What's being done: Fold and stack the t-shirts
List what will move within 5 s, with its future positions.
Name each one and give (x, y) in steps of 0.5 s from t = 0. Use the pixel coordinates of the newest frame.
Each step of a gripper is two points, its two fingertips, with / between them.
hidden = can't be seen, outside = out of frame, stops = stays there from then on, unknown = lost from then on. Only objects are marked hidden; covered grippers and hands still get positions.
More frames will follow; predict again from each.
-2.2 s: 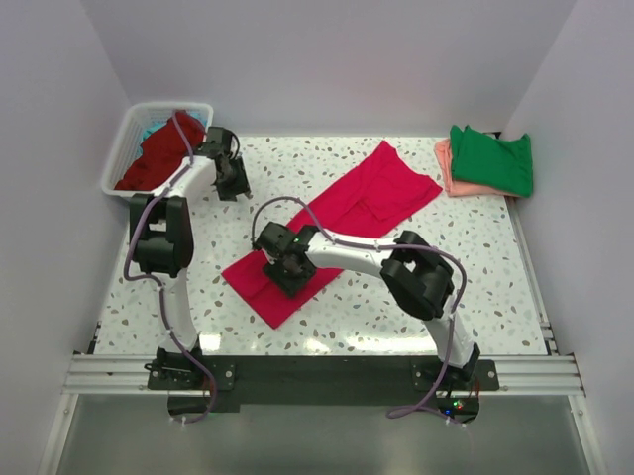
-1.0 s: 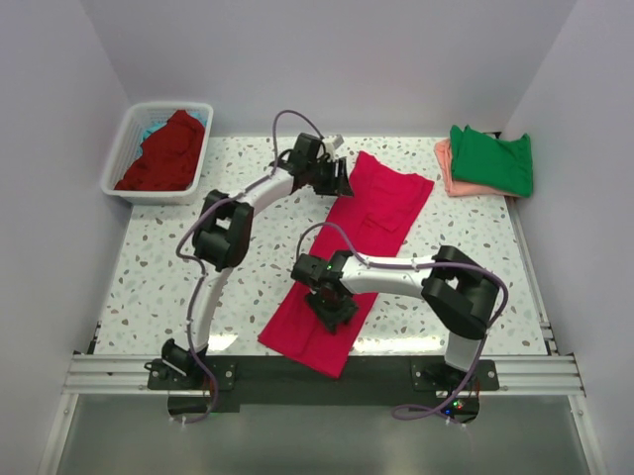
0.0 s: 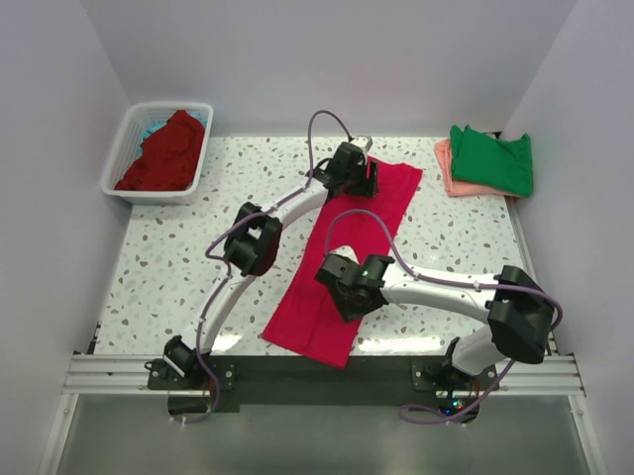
crimson t-shirt: (343, 260) (330, 249) (319, 236) stops
robot's left gripper: (358, 188)/(377, 191) (333, 180)/(353, 179) (304, 171)/(324, 168) (306, 170)/(327, 171) (282, 129)/(309, 129) (247, 222)/(271, 220) (261, 272)/(273, 269) (267, 312)/(278, 310) (266, 321)/(275, 318) (276, 317)/(285, 314) (283, 316)/(286, 315)
robot's right gripper: (349, 316)/(364, 309) (349, 314)/(364, 306) (352, 313)/(367, 306) (347, 306)/(362, 298) (350, 261)/(368, 257) (363, 260)/(380, 260) (359, 268)/(375, 267) (367, 289)/(382, 288) (363, 308)/(379, 306) (353, 321)/(370, 319) (345, 324)/(358, 322)

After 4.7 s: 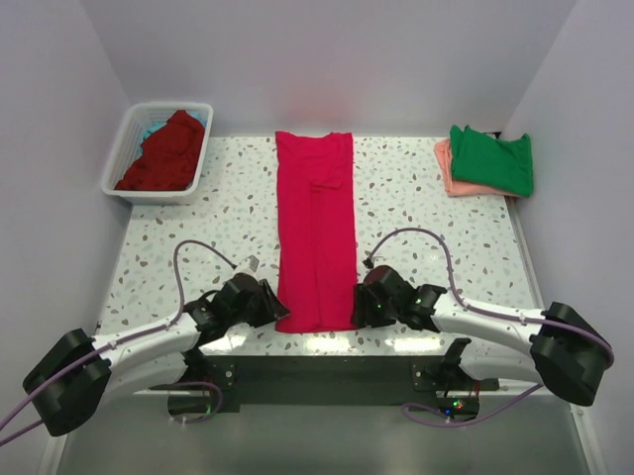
crimson t-shirt: (317, 233) (317, 233) (318, 241) (319, 250) (318, 241) (317, 233) (317, 223) (317, 214) (318, 210) (317, 205) (317, 204)
robot's left gripper: (281, 315)/(288, 313) (283, 318)/(284, 318) (283, 329)/(283, 329) (285, 341)/(285, 341) (286, 323)/(286, 323) (283, 297)/(283, 297) (280, 286)/(280, 286) (283, 236)/(283, 236) (285, 216)/(285, 216) (281, 200)/(281, 200) (286, 193)/(287, 193)
robot's right gripper: (351, 321)/(367, 320) (347, 326)/(347, 326) (344, 334)/(344, 334) (359, 345)/(359, 345) (362, 317)/(362, 317) (365, 305)/(365, 305) (361, 286)/(361, 286) (355, 245)/(355, 245) (354, 221)/(354, 221) (343, 205)/(343, 205) (347, 199)/(350, 199)

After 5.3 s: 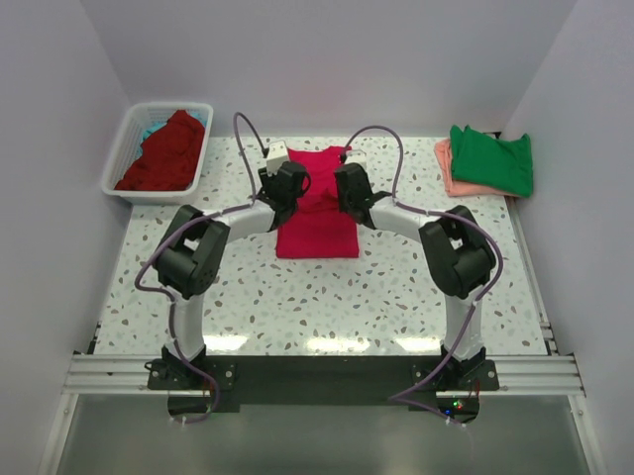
robot's left gripper: (275, 186)/(291, 182) (271, 196)/(286, 193) (282, 217)/(286, 216) (276, 243)/(282, 243) (275, 251)/(281, 250) (276, 243)/(282, 243) (294, 221)/(300, 220) (298, 209)/(303, 209) (289, 195)/(294, 194) (287, 183)/(293, 182) (278, 224)/(286, 223)
robot's right gripper: (347, 200)/(356, 199) (351, 191)/(363, 191) (350, 209)/(359, 208) (353, 243)/(365, 241) (356, 250)/(369, 248) (353, 239)/(365, 237) (333, 217)/(345, 214) (329, 213)/(339, 210) (326, 192)/(337, 190) (328, 180)/(339, 178) (354, 194)/(374, 192)

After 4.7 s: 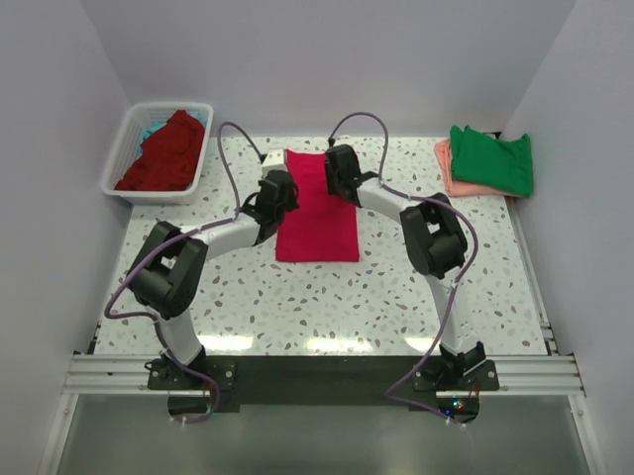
crimson t-shirt: (317, 206) (317, 206) (317, 206) (317, 206) (317, 206) (317, 206) (316, 214) (318, 231) (320, 240) (321, 234) (322, 226)
robot's left gripper: (286, 193)/(292, 192) (278, 237)/(286, 236) (278, 256)/(286, 254) (278, 256)/(285, 254) (280, 256)/(287, 254) (286, 255)/(286, 255) (281, 261)/(281, 261) (276, 281)/(276, 281) (271, 283)/(271, 283) (274, 253)/(274, 253) (278, 229)/(278, 229)
robot's right gripper: (335, 184)/(347, 182) (356, 204)/(377, 202) (354, 253)/(371, 252) (349, 251)/(359, 251) (348, 255)/(353, 255) (349, 255)/(349, 255) (350, 264)/(350, 264) (354, 289)/(354, 289) (363, 288)/(363, 288) (367, 262)/(367, 262) (365, 232)/(365, 232)

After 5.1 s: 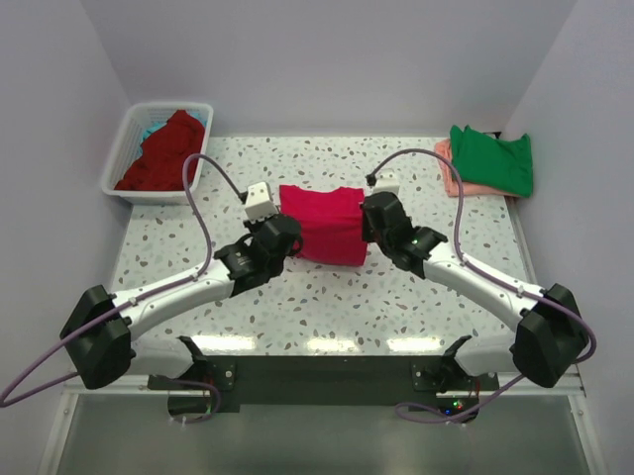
crimson t-shirt: (323, 226) (322, 220) (322, 215) stops
robot's left gripper: (278, 221)/(278, 221) (280, 193)/(280, 193) (289, 177)/(289, 177) (269, 179)/(284, 174) (284, 179)/(293, 177) (297, 200)/(297, 200) (289, 208)/(289, 208) (279, 219)/(279, 219) (279, 189)/(279, 189) (299, 187)/(299, 187) (293, 187)/(293, 187)
robot's right gripper: (367, 221)/(367, 221) (361, 195)/(361, 195) (362, 182)/(362, 182) (363, 175)/(370, 175) (363, 180)/(370, 180) (354, 190)/(360, 190) (349, 192)/(353, 192) (348, 189)/(351, 189) (350, 183)/(357, 183) (351, 168)/(361, 168) (343, 215)/(351, 214)

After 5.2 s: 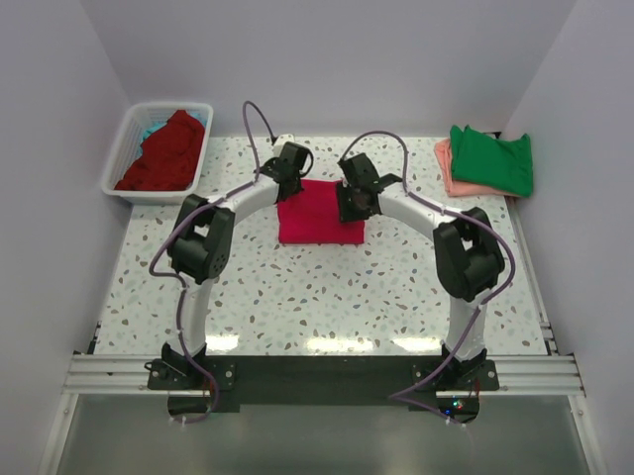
robot's left gripper: (289, 187)/(289, 187) (271, 194)/(271, 194) (268, 203)/(270, 203) (281, 203)/(284, 202) (290, 219)/(294, 218) (285, 229)/(288, 228) (275, 223)/(280, 223) (259, 205)/(266, 204) (247, 202)/(254, 201) (243, 201)/(251, 199) (241, 204)/(248, 202)
robot's right gripper: (341, 220)/(349, 219) (340, 237)/(347, 236) (339, 239)/(346, 238) (329, 207)/(337, 206) (339, 194)/(347, 194) (343, 186)/(351, 186) (350, 178)/(366, 178) (356, 199)/(374, 203) (353, 196)/(367, 202) (341, 208)/(352, 212) (338, 218)/(338, 218)

